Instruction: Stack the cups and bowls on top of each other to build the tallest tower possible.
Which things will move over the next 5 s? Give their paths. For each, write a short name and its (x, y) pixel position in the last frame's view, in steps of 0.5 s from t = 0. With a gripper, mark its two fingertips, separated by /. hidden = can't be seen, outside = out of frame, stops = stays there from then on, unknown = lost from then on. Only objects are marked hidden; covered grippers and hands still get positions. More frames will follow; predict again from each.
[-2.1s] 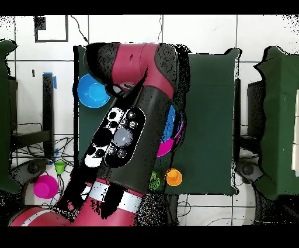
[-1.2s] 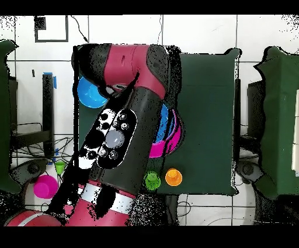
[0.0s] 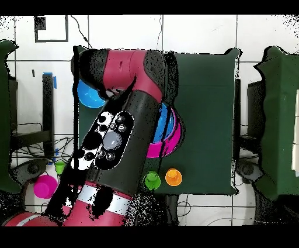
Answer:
large blue bowl: (150, 120) (148, 122) (148, 124) (151, 126) (153, 130) (156, 131) stops
purple bowl: (151, 121) (149, 122) (149, 124) (152, 127) (154, 130) (156, 131) stops
gripper: (150, 102)/(150, 102) (146, 104)/(146, 104) (147, 105)/(147, 105) (150, 107)/(150, 107) (151, 112)/(151, 112) (153, 112)/(153, 112) (155, 111)/(155, 111) (155, 111)/(155, 111) stops

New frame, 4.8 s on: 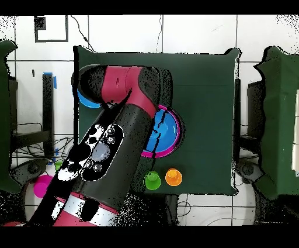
gripper: (152, 111)/(152, 111) (152, 111)/(152, 111) (151, 107)/(155, 116) (152, 107)/(156, 116) (153, 105)/(157, 115) (158, 100)/(161, 110) (164, 94)/(167, 104) (167, 78)/(171, 89) (154, 60)/(159, 72) (134, 44)/(140, 56) (116, 26)/(123, 38)

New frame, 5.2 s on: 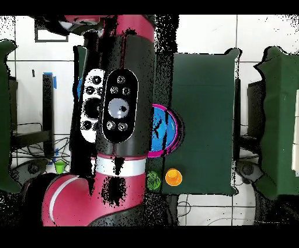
gripper: (106, 18)/(113, 30) (107, 15)/(115, 27) (121, 14)/(128, 26) (129, 23)/(135, 35) (127, 32)/(133, 43) (123, 36)/(129, 47) (124, 37)/(130, 48) (125, 40)/(130, 51) (126, 48)/(131, 57) (127, 55)/(132, 64) (123, 59)/(128, 68)

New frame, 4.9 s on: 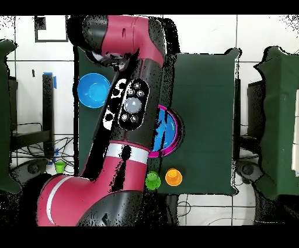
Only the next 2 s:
gripper: (125, 59)/(130, 69) (105, 47)/(111, 57) (89, 37)/(97, 48) (93, 34)/(100, 44) (98, 37)/(105, 47)

